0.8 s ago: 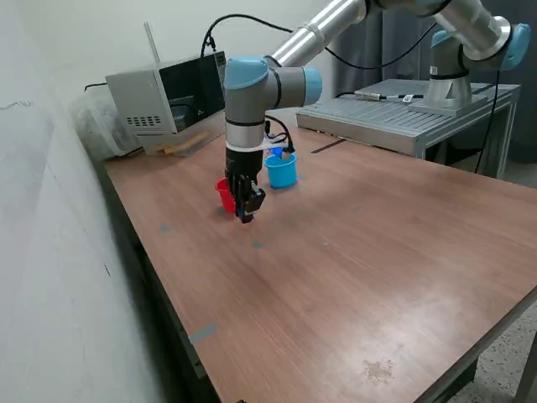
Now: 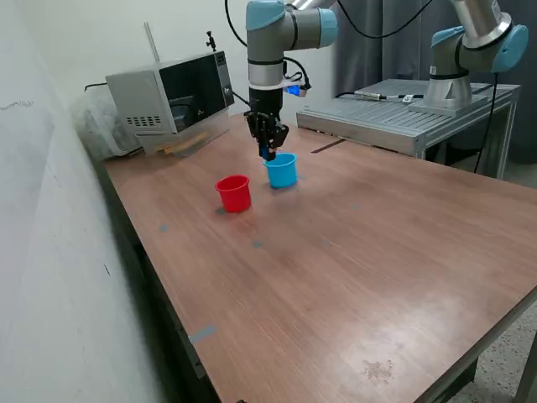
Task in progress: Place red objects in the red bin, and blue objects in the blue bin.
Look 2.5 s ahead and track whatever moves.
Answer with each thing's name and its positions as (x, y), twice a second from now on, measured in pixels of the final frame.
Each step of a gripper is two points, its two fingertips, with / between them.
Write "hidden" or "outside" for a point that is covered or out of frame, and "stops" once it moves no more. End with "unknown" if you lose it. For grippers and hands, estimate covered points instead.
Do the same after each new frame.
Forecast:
gripper: (268, 156)/(268, 156) (272, 151)/(272, 151) (276, 153)/(276, 153) (273, 148)/(284, 155) (280, 132)/(300, 141) (304, 78)/(326, 86)

